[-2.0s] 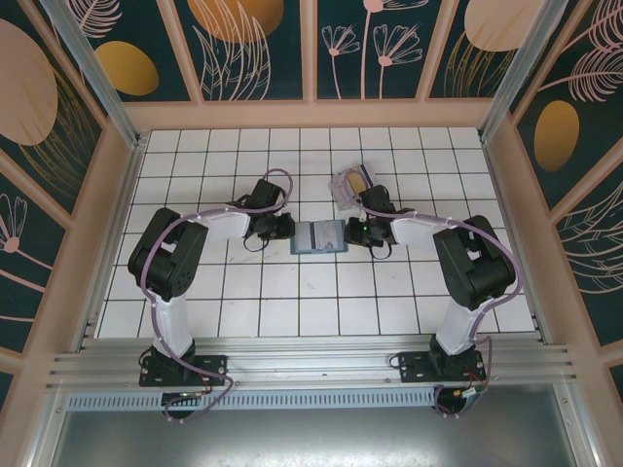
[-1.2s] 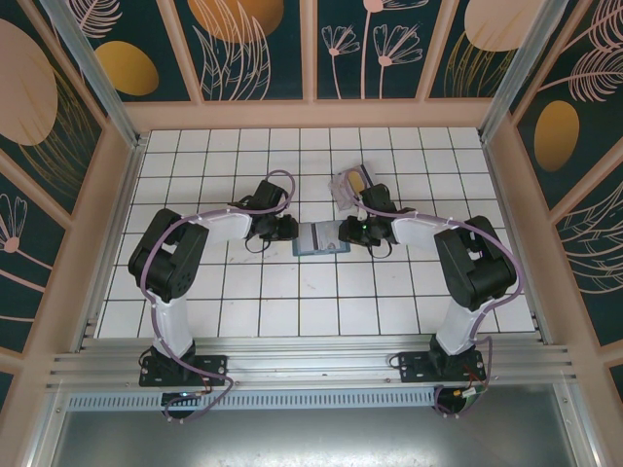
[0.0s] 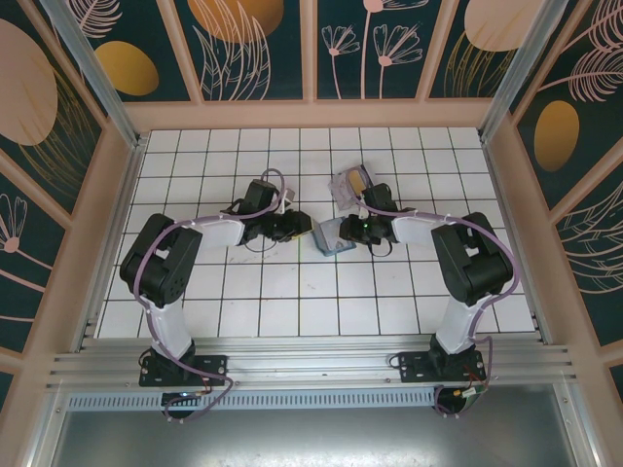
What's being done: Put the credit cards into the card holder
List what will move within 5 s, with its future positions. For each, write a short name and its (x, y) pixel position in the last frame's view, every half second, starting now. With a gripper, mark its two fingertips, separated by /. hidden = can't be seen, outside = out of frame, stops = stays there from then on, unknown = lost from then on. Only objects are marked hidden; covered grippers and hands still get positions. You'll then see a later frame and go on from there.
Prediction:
blue card holder: (333, 236) (332, 235) (332, 233) (332, 233) (331, 233) (329, 233) (328, 232) (328, 230) (325, 230) (321, 231) (318, 232)
robot's left gripper: (307, 231)/(313, 227) (316, 231)/(318, 229) (313, 228)/(313, 228) (309, 230)/(309, 229) (307, 231)/(308, 231) (306, 227)/(306, 227) (306, 225)/(306, 225) (307, 224)/(307, 223) (305, 222)/(306, 222) (279, 232)/(295, 228) (283, 183)/(301, 180)
robot's right gripper: (342, 233)/(350, 235) (339, 233)/(347, 235) (340, 232)/(349, 234) (313, 224)/(327, 225) (310, 230)/(325, 232) (310, 231)/(322, 233) (316, 230)/(323, 231) (323, 227)/(329, 229) (338, 237)/(344, 239) (345, 214)/(354, 216) (369, 169)/(382, 172)

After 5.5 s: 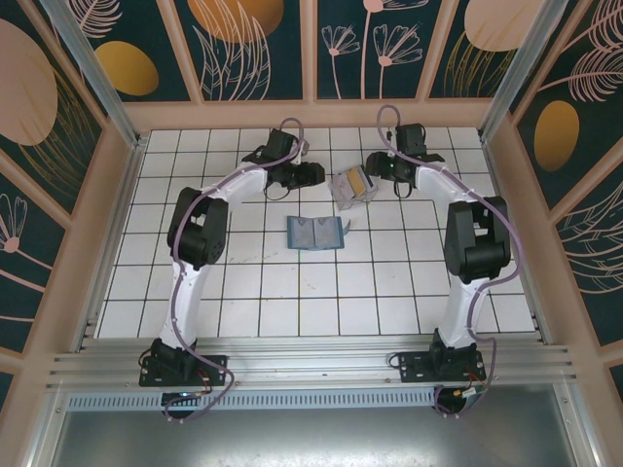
white card with black stripe: (364, 178) (364, 178) (365, 178) (366, 178) (366, 178) (367, 178) (367, 178) (368, 176) (368, 173) (366, 165) (355, 170)
robot's left gripper: (307, 181)/(321, 177) (321, 176)/(334, 173) (330, 183)/(343, 180) (329, 188)/(341, 185) (329, 188)/(340, 185) (329, 188)/(340, 185) (329, 188)/(340, 185) (329, 188)/(340, 185) (329, 188)/(340, 185) (329, 188)/(340, 185) (326, 181)/(340, 178)
robot's right gripper: (371, 166)/(386, 169) (368, 161)/(384, 164) (363, 171)/(379, 172) (364, 175)/(381, 176) (369, 172)/(386, 173) (370, 171)/(384, 172) (370, 171)/(384, 172) (373, 170)/(380, 170) (374, 166)/(375, 166) (371, 162)/(371, 162) (372, 151)/(372, 151)

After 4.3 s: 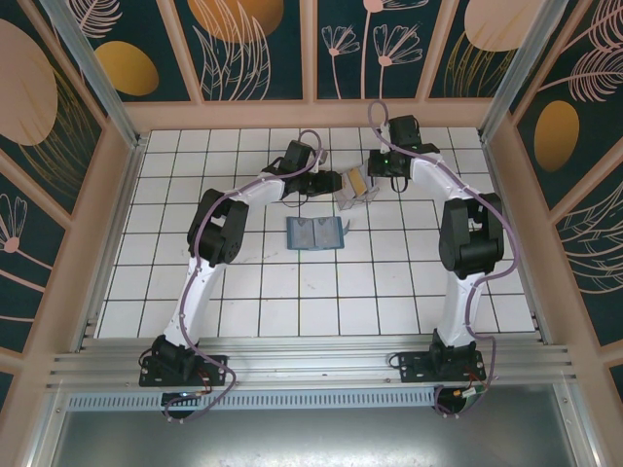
white card with black stripe: (367, 172) (364, 154) (342, 194) (326, 220) (320, 226) (314, 229) (311, 229) (317, 229) (327, 226) (325, 225) (321, 229)
robot's left gripper: (329, 188)/(340, 185) (327, 189)/(339, 186) (314, 176)/(327, 173) (274, 233)/(285, 231) (277, 239)/(284, 237) (278, 238)/(285, 236) (281, 237)/(288, 235) (285, 238)/(292, 236) stops
robot's right gripper: (372, 166)/(372, 166) (370, 148)/(370, 148) (365, 173)/(365, 173) (329, 223)/(329, 223) (326, 225)/(326, 225) (323, 222)/(323, 222) (317, 225)/(317, 225) (330, 222)/(330, 222) (333, 221)/(333, 221) (333, 218)/(333, 218) (330, 223)/(330, 223)

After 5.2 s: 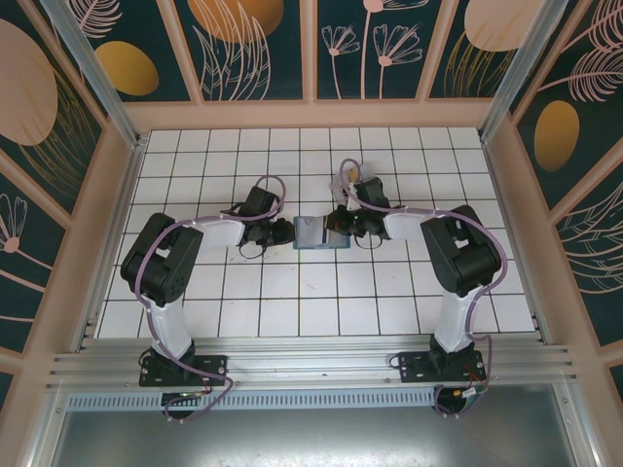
blue card holder: (321, 233) (318, 231) (317, 231) (316, 231) (316, 231) (314, 231) (308, 237) (315, 241) stops
white card with black stripe: (319, 231) (308, 229) (303, 229) (303, 231) (304, 232) (304, 233) (305, 242) (323, 244) stops
robot's left gripper: (286, 238)/(293, 237) (286, 239)/(293, 237) (286, 238)/(293, 237) (286, 237)/(293, 236) (281, 215)/(291, 213) (289, 209)/(298, 208) (281, 243)/(289, 242) (308, 264)/(316, 263) (326, 263)/(336, 262) (321, 233)/(333, 232) (314, 179)/(327, 176)
robot's right gripper: (327, 224)/(327, 225) (320, 224)/(320, 224) (310, 224)/(310, 224) (316, 221)/(322, 222) (328, 225)/(332, 226) (336, 237)/(341, 238) (328, 224)/(333, 225) (301, 217)/(305, 217) (294, 224)/(299, 224) (325, 175)/(331, 175) (366, 164)/(379, 166)

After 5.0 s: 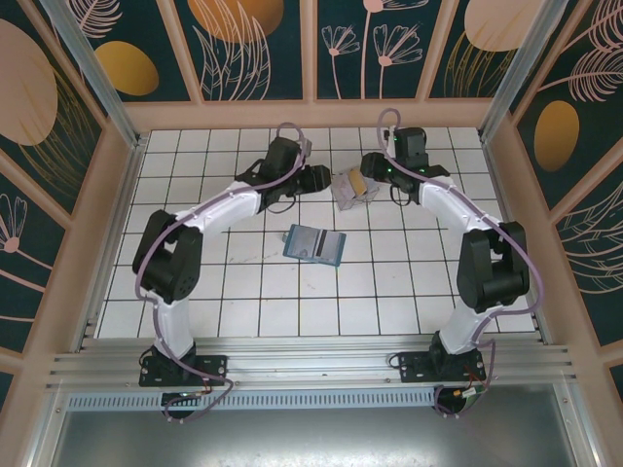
robot's left gripper: (314, 179)/(327, 177) (324, 175)/(337, 172) (327, 184)/(339, 181) (327, 189)/(339, 186) stops
robot's right gripper: (365, 164)/(378, 166) (371, 161)/(388, 165) (366, 172)/(383, 175) (366, 177)/(383, 179) (367, 176)/(383, 178) (369, 175)/(383, 177) (372, 172)/(380, 173) (373, 170)/(373, 170) (372, 169)/(376, 169) (365, 172)/(377, 172) (367, 177)/(379, 176)

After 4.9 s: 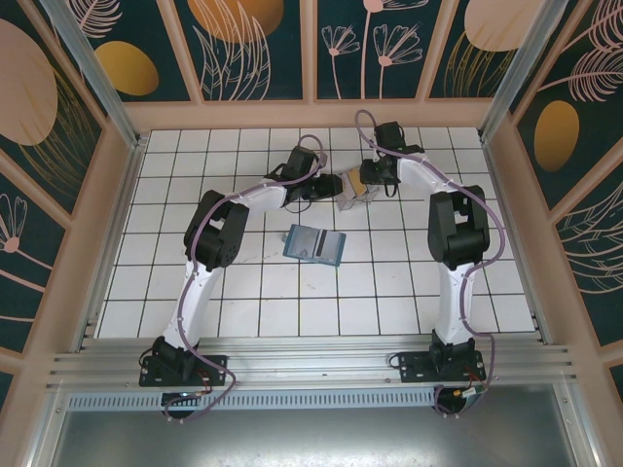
robot's left gripper: (329, 190)/(339, 187) (329, 190)/(339, 188) (329, 190)/(339, 187) (329, 190)/(339, 187) (329, 190)/(339, 187) (330, 190)/(340, 188) (330, 191)/(340, 188) (327, 192)/(339, 189) (335, 176)/(344, 172) (344, 167)/(347, 162) (342, 168)/(346, 162)
robot's right gripper: (367, 177)/(379, 177) (370, 171)/(383, 171) (367, 172)/(381, 172) (368, 177)/(381, 177) (372, 172)/(383, 172) (372, 171)/(372, 171) (371, 172)/(371, 172) (379, 161)/(379, 161) (371, 168)/(371, 168) (360, 172)/(360, 172) (362, 169)/(362, 169)

